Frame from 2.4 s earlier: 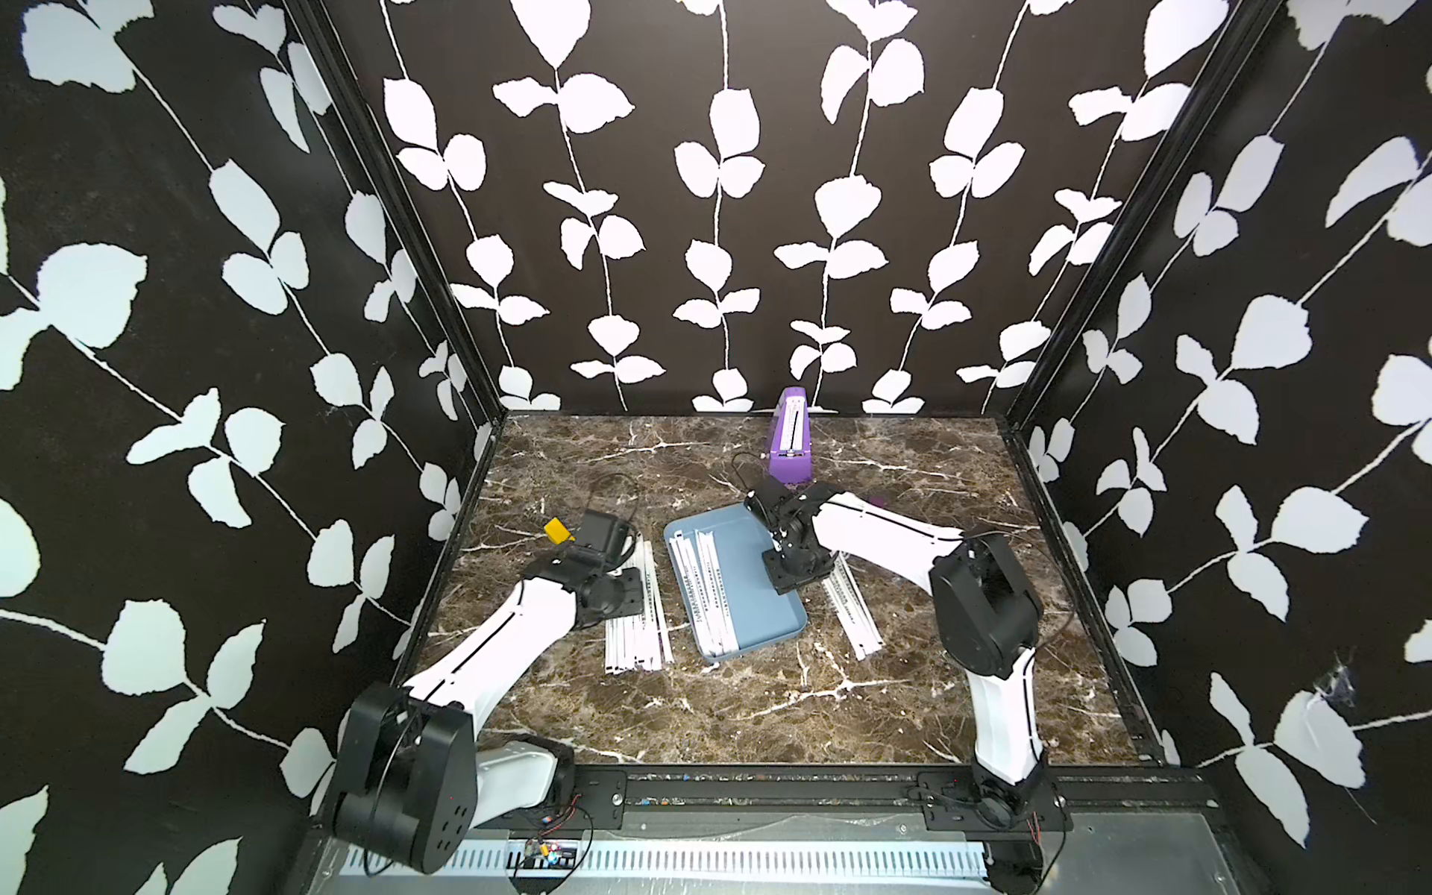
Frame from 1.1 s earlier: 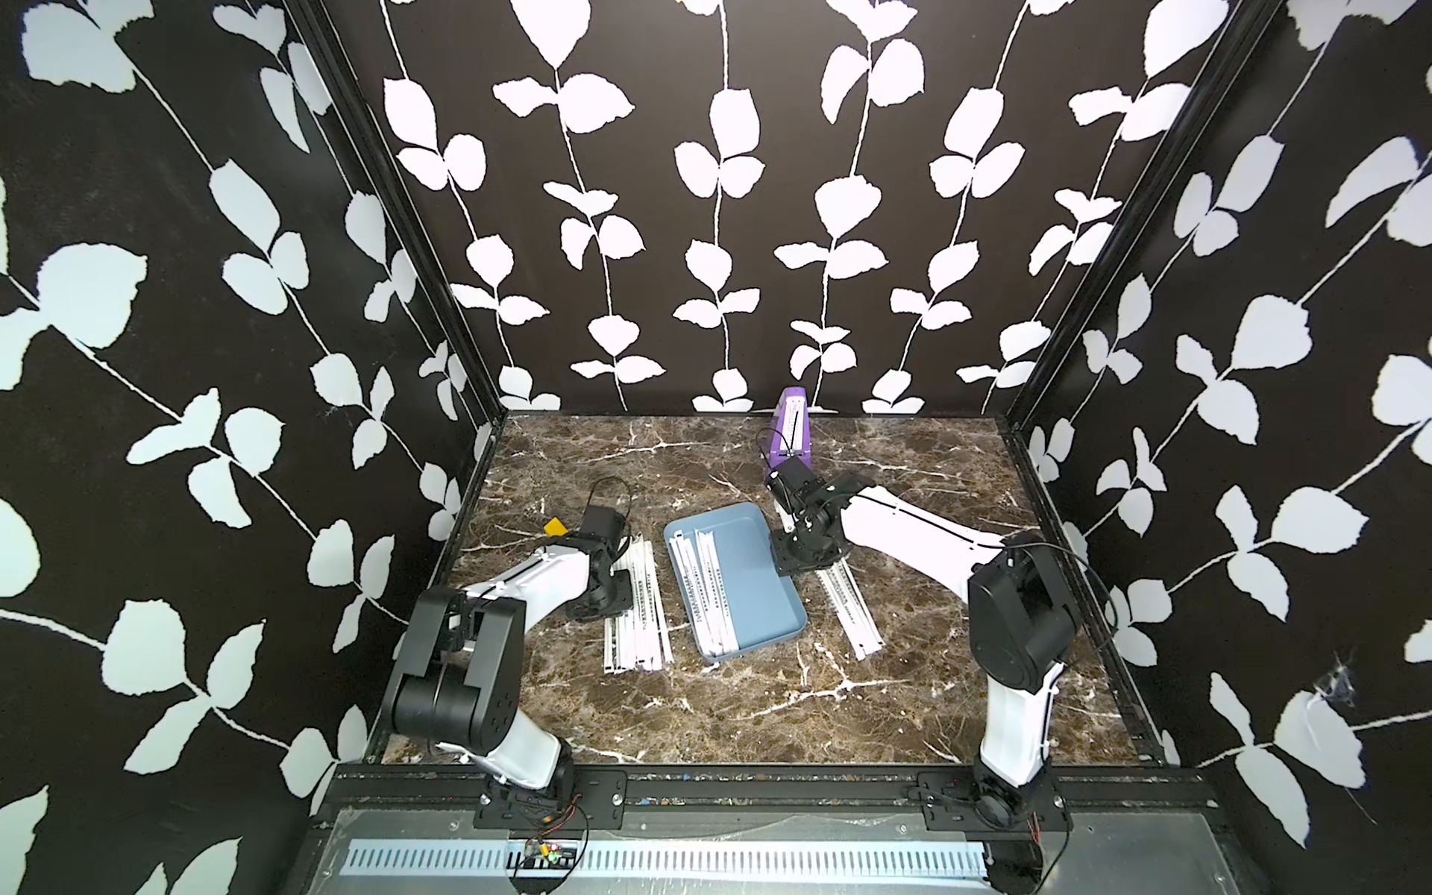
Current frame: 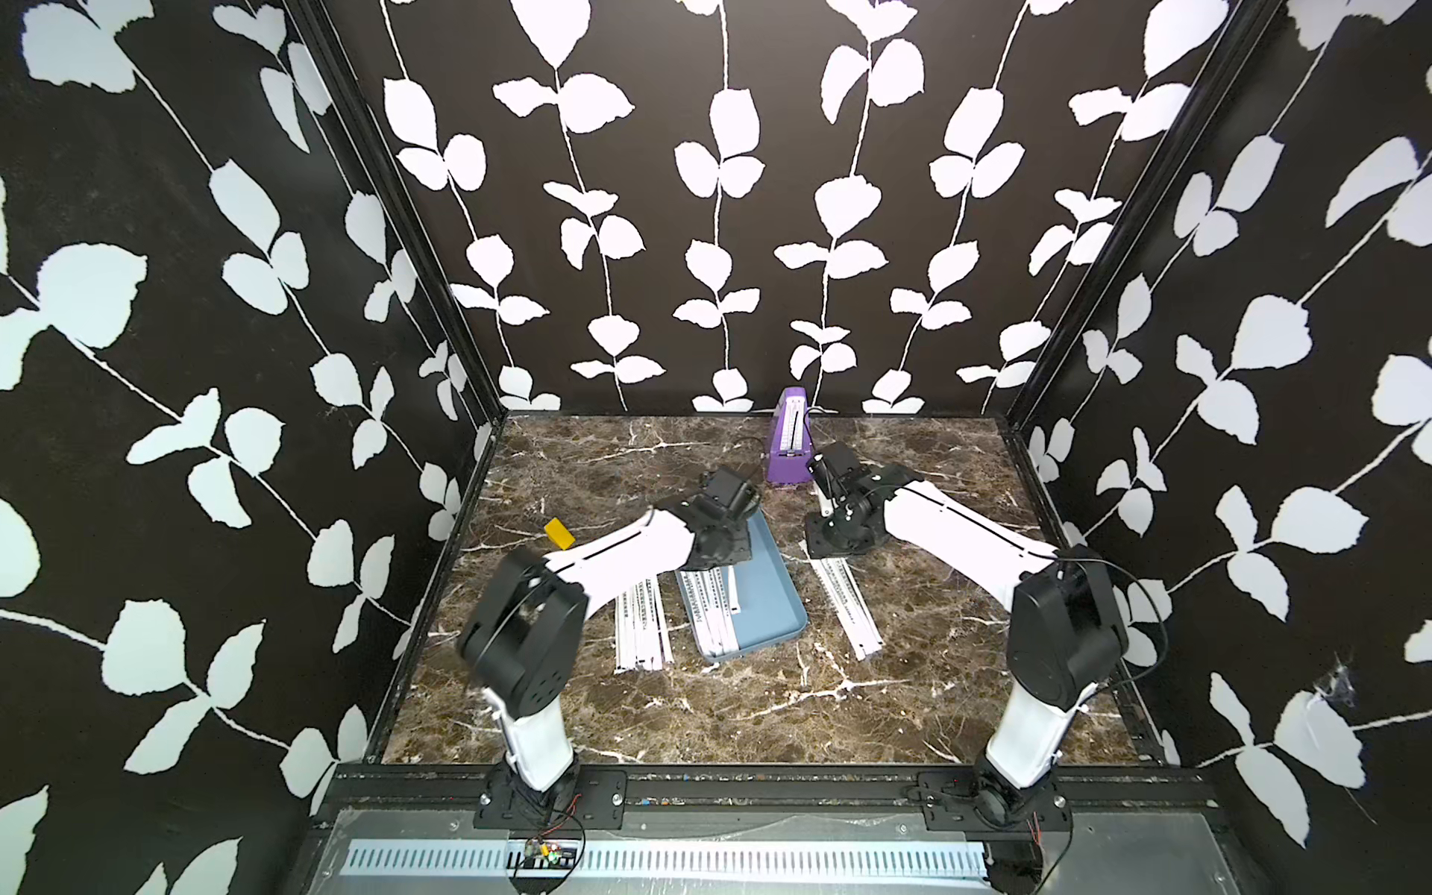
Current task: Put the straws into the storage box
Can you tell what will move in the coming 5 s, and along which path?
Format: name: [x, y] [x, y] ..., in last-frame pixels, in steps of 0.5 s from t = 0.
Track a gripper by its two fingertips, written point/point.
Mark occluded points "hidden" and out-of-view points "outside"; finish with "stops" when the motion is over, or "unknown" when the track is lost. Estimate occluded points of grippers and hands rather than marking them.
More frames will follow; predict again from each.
white wrapped straw: [837, 597] [837, 597] [837, 597] [837, 597] [837, 597] [837, 597] [835, 597] [835, 597] [827, 590] [807, 571] [787, 552]
robot's left gripper: [727, 548]/[727, 548] [735, 571]/[735, 571] [729, 577]/[730, 577] [725, 578]/[733, 576] [715, 547]/[739, 541] [624, 546]/[677, 550] [620, 549]/[676, 551] [617, 546]/[667, 544] [633, 558]/[680, 556] stops
robot's right gripper: [809, 551]/[831, 550] [816, 559]/[838, 559] [812, 557]/[833, 556] [811, 558]/[832, 558] [846, 572]/[854, 570] [833, 603]/[839, 601] [832, 606]/[837, 604] [832, 596]/[836, 595] [830, 605]/[837, 603] [832, 602]/[833, 602] [810, 569]/[811, 569]

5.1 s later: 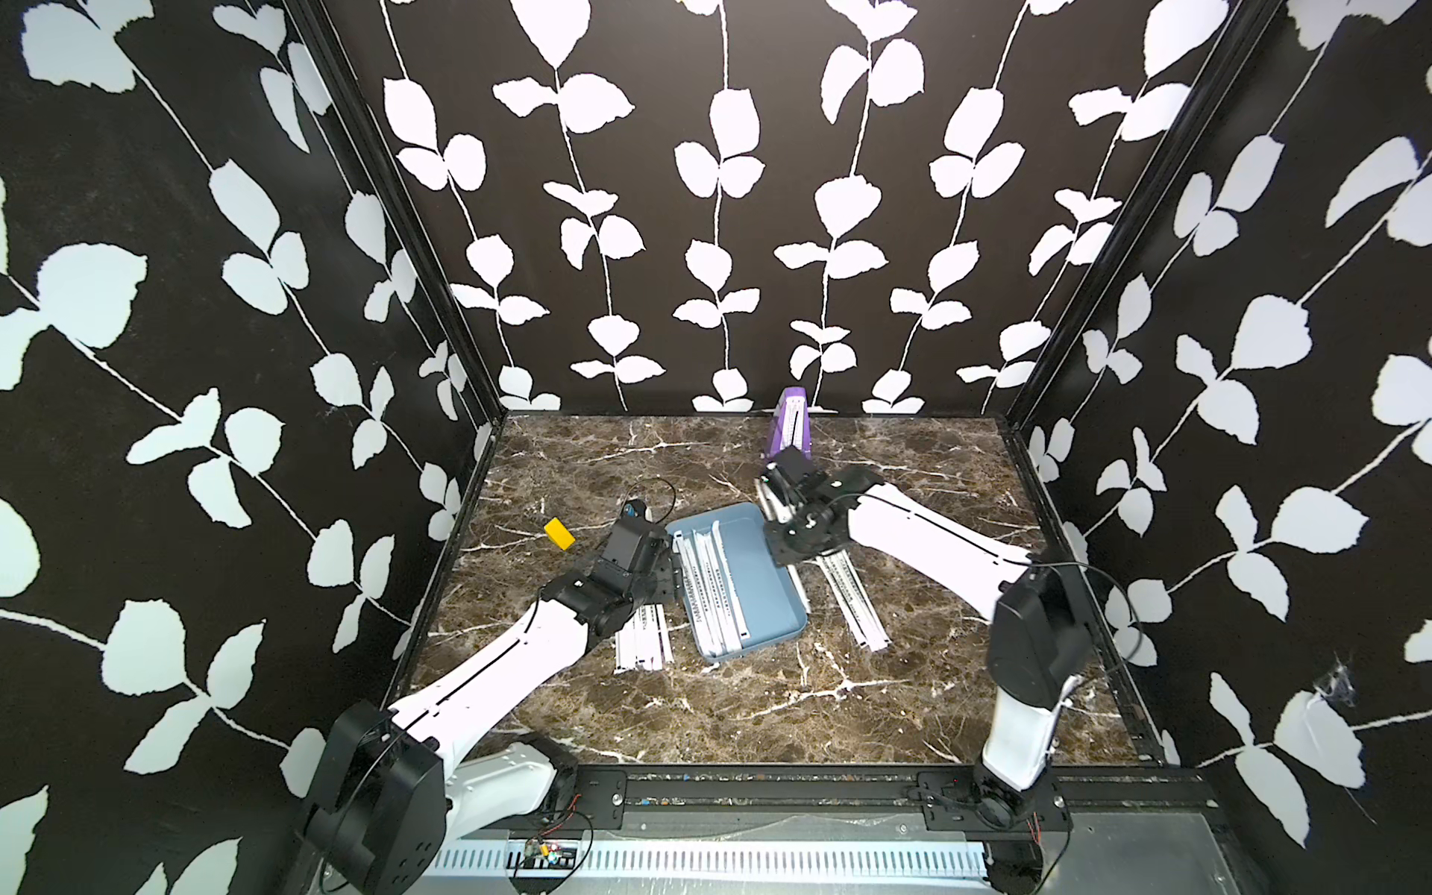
white wrapped straw: [783, 548] [751, 571] [740, 580] stops
white wrapped straw: [620, 606] [620, 606] [620, 606] [620, 606] [620, 606] [598, 612] [589, 616] stops
white wrapped straw: [626, 606] [626, 606] [626, 606] [626, 606] [626, 606] [603, 610] stops
white wrapped straw: [633, 604] [633, 604] [633, 604] [633, 604] [633, 604] [633, 604] [633, 604] [633, 604] [631, 604] [644, 568] [743, 559]
robot's left gripper: [636, 571]/[678, 568] [615, 591]/[651, 583] [616, 594]/[651, 586] [608, 597]/[638, 589] [608, 615]/[621, 613] [600, 616]/[608, 614] [605, 582]/[622, 579] [626, 599]/[637, 597] [629, 597]/[630, 597] [654, 556]/[654, 556] [739, 554]/[740, 554]
robot's right gripper: [783, 553]/[784, 553] [749, 584]/[749, 584] [739, 585]/[740, 584] [734, 587]/[740, 586] [750, 553]/[763, 552] [758, 568]/[771, 567] [756, 572]/[769, 571] [756, 572]/[769, 571] [756, 572]/[769, 571] [780, 566]/[792, 565] [828, 544]/[840, 545]

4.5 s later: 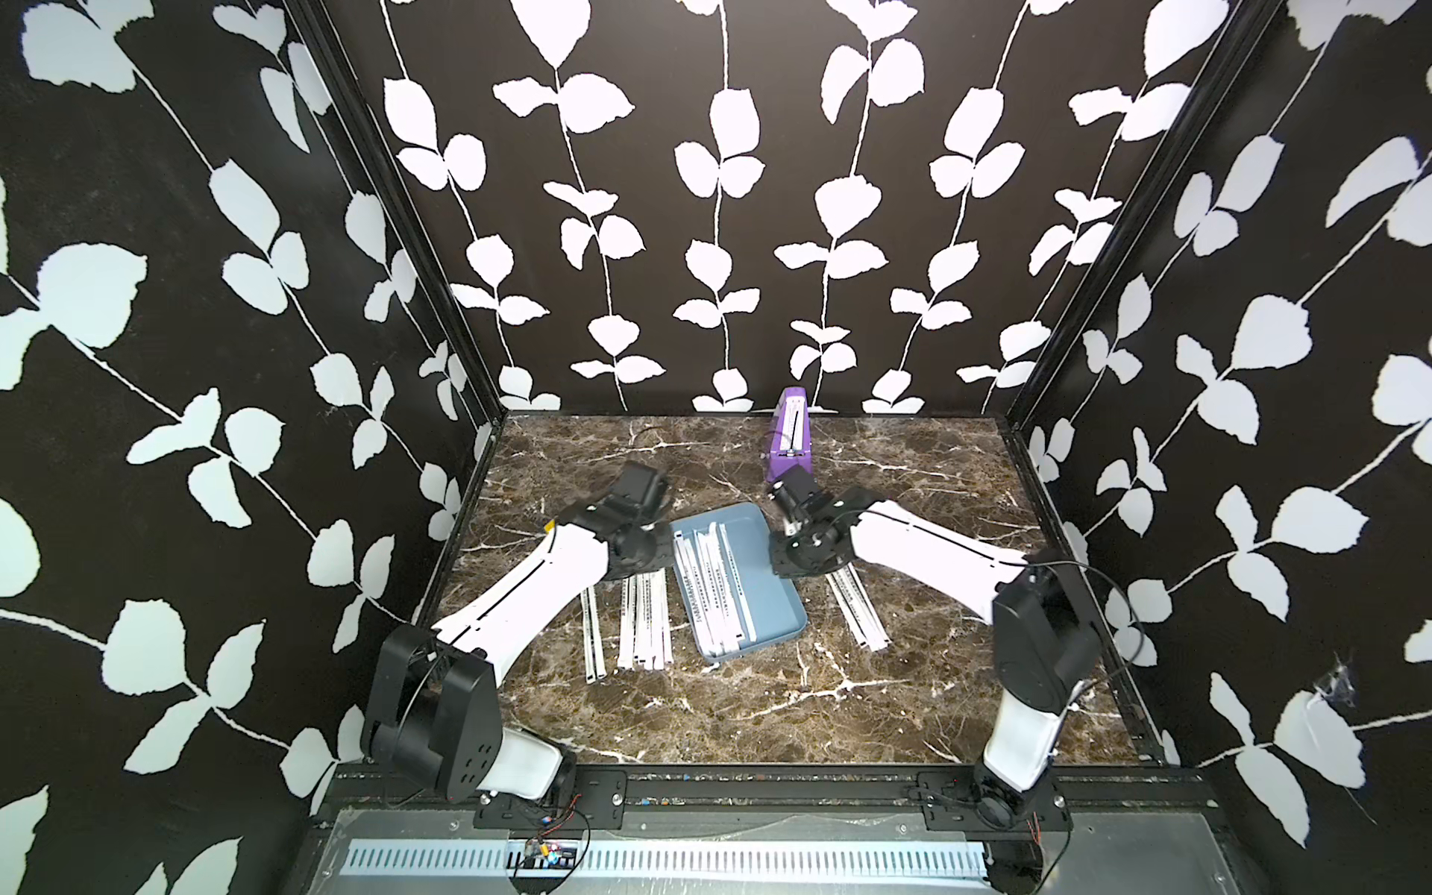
white wrapped straw: [644, 568] [743, 559] [750, 575] stops
white wrapped straw: [835, 586] [835, 586] [835, 586] [835, 586] [835, 586] [835, 586] [835, 586] [830, 582] [807, 571] [749, 563] [747, 571]
robot's left gripper: [654, 556]/[654, 556] [739, 554]/[740, 554] [742, 566]/[743, 566] [736, 569]/[737, 569] [734, 571]/[738, 570] [734, 561]/[743, 559] [665, 518]/[706, 514] [625, 548]/[668, 545] [627, 560]/[666, 557] [642, 593]/[678, 588] [645, 595]/[680, 590]
robot's right gripper: [780, 566]/[792, 565] [828, 544]/[840, 545] [826, 549]/[838, 550] [823, 550]/[835, 551] [821, 550]/[833, 550] [832, 558]/[842, 558] [841, 599]/[848, 597] [841, 603]/[846, 601] [808, 569]/[808, 569] [757, 586]/[757, 586] [754, 588]/[754, 588]

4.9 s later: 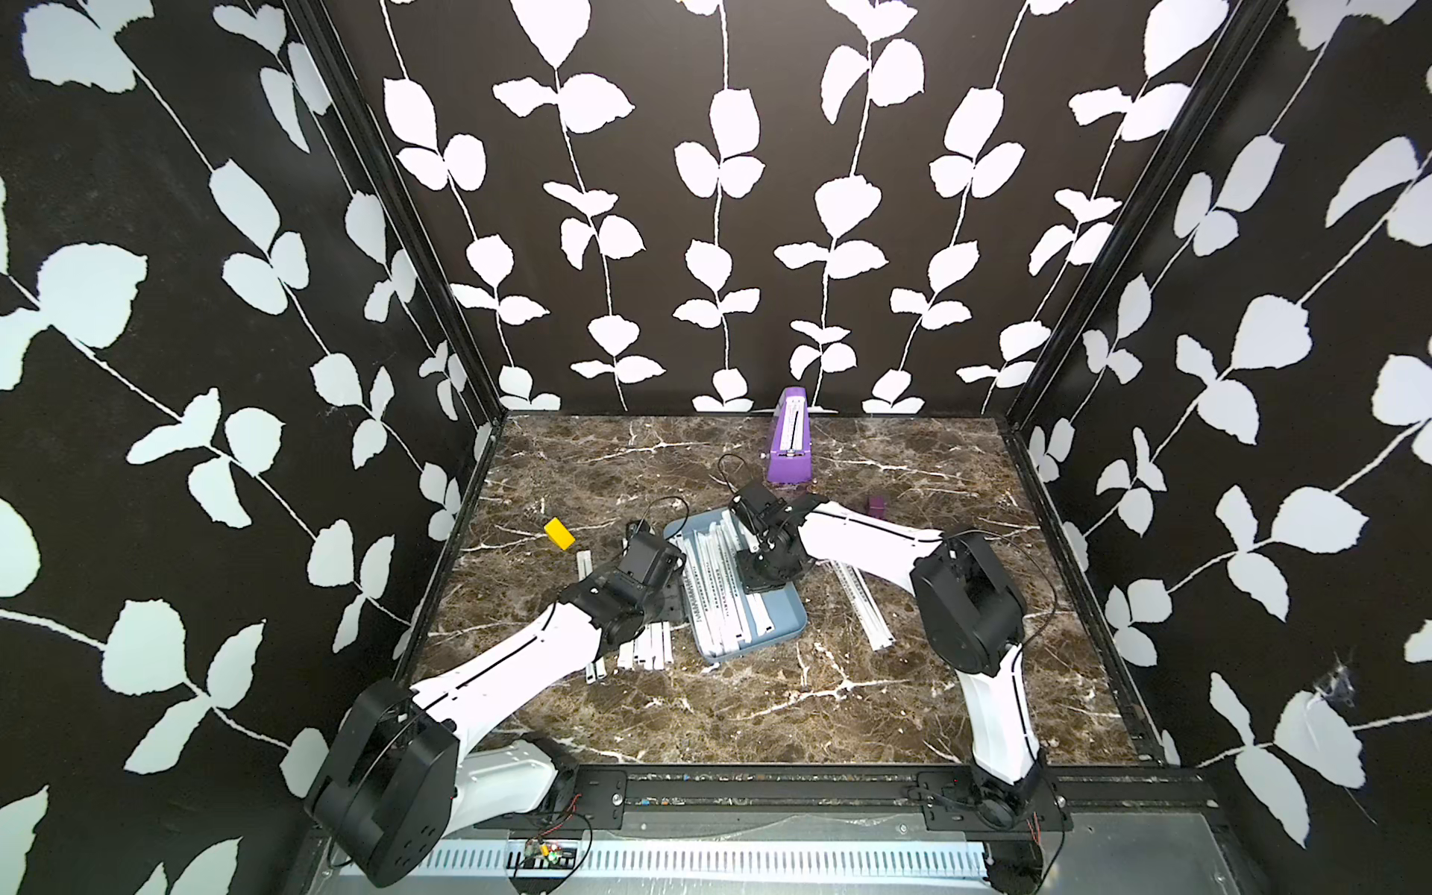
white wrapped straw: [586, 618] [586, 618] [586, 618] [586, 618] [586, 618] [580, 612] [613, 575] [714, 497] [748, 486] [757, 490] [764, 494]
robot's left gripper: [644, 595]/[680, 590] [644, 594]/[679, 589] [600, 595]/[631, 587] [577, 635]/[589, 631] [583, 637]/[594, 633] [587, 634]/[589, 634] [602, 572]/[602, 572] [732, 520]/[732, 520] [754, 519]/[755, 519] stops
robot's right gripper: [754, 587]/[754, 587] [752, 590]/[755, 590] [754, 581]/[765, 579] [753, 564]/[765, 562] [753, 568]/[765, 565] [753, 568]/[765, 565] [739, 565]/[751, 564] [732, 521]/[747, 523] [744, 508]/[756, 509] [748, 500]/[759, 500] [753, 499]/[755, 500]

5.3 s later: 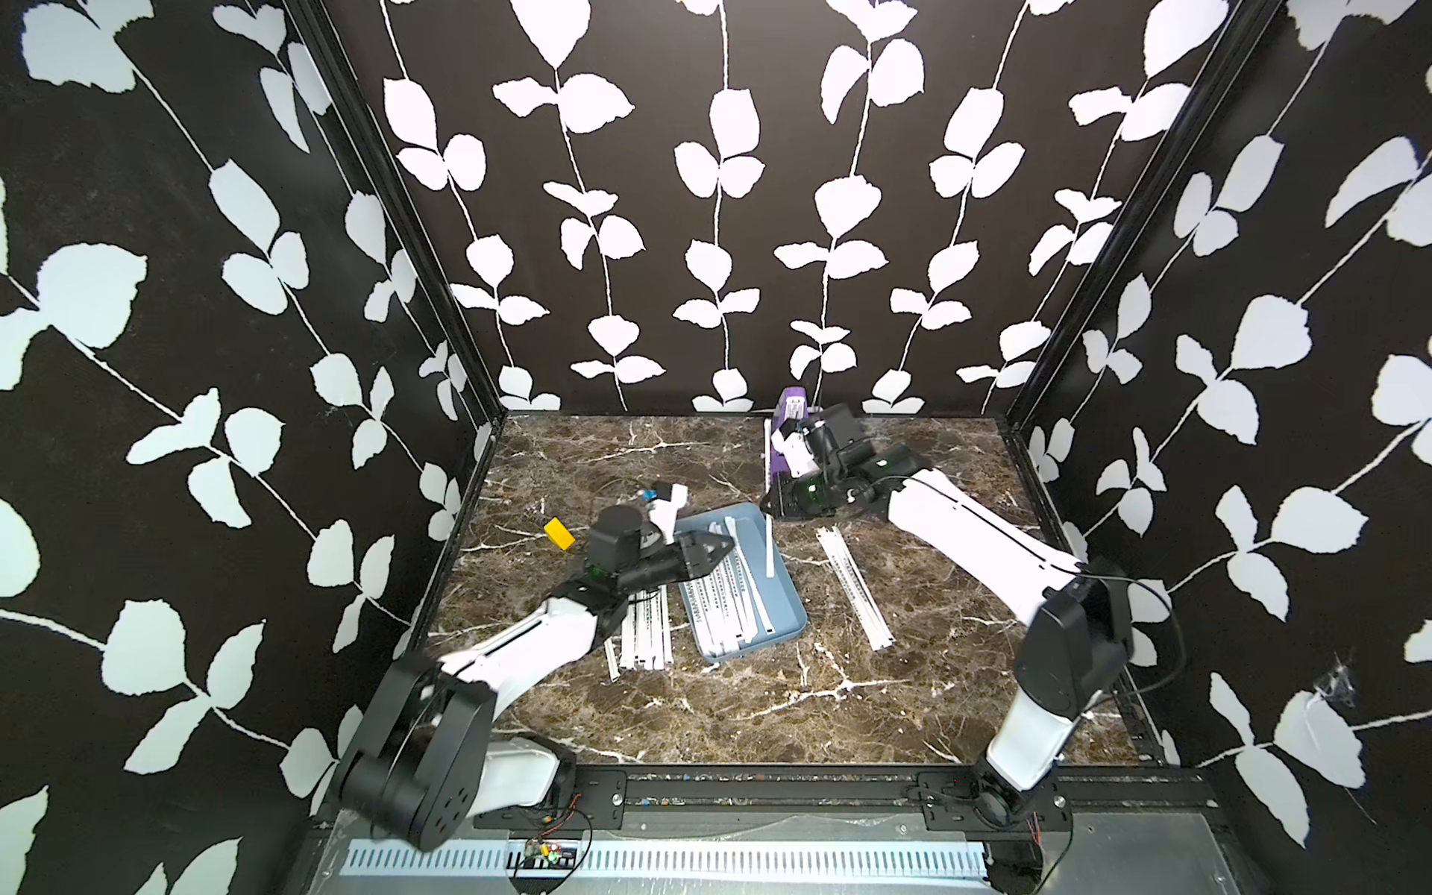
white wrapped straw: [767, 497] [761, 549] [756, 572] stops
white wrapped straw: [848, 591] [848, 591] [848, 591] [848, 591] [848, 591] [848, 591] [847, 590] [824, 578] [770, 553] [756, 563] [750, 575]
robot's left gripper: [722, 545]/[733, 542] [649, 576]/[669, 571] [651, 587]/[670, 582] [652, 588]/[671, 584] [606, 573]/[638, 568] [664, 588]/[706, 591] [676, 583]/[717, 586] [674, 581]/[715, 584] [659, 587]/[700, 587] [653, 597]/[694, 595] [654, 599]/[695, 597]
robot's right gripper: [760, 509]/[762, 509] [765, 573]/[767, 572] [754, 575]/[757, 574] [750, 575]/[757, 573] [794, 545]/[806, 543] [844, 592]/[850, 590] [846, 594]/[852, 592] [840, 595]/[841, 595] [771, 553]/[771, 553] [764, 576]/[764, 576] [758, 578]/[760, 578]

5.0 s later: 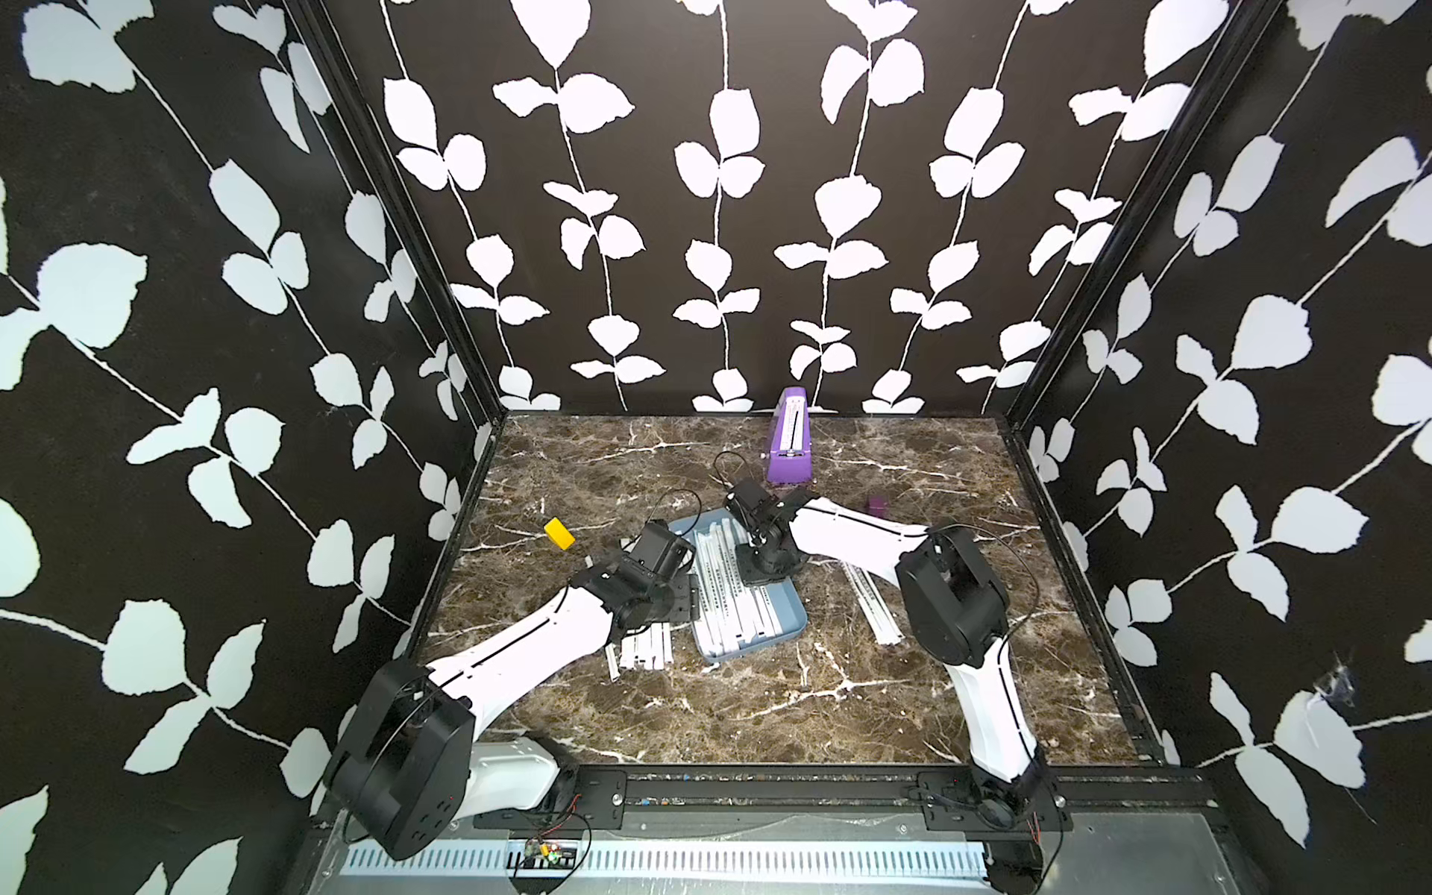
white wrapped straw: [855, 586] [855, 586] [855, 586] [850, 587] [843, 588] [810, 574] [763, 559] [763, 571] stops
robot's left gripper: [654, 599]/[695, 597] [653, 594]/[693, 593] [713, 585]/[755, 593] [735, 595]/[776, 607] [728, 588]/[770, 600] [628, 573]/[685, 567] [597, 585]/[648, 575] [597, 595]/[634, 590] [593, 622]/[612, 617] [604, 625]/[604, 625] [625, 559]/[625, 559]
robot's right gripper: [758, 578]/[760, 578] [760, 567]/[768, 565] [859, 582]/[867, 580] [854, 589]/[858, 588] [854, 589]/[855, 589] [816, 582]/[816, 582] [761, 569]/[761, 569] [762, 575]/[766, 574] [757, 541]/[770, 538] [763, 549]/[775, 546] [789, 540]/[802, 538]

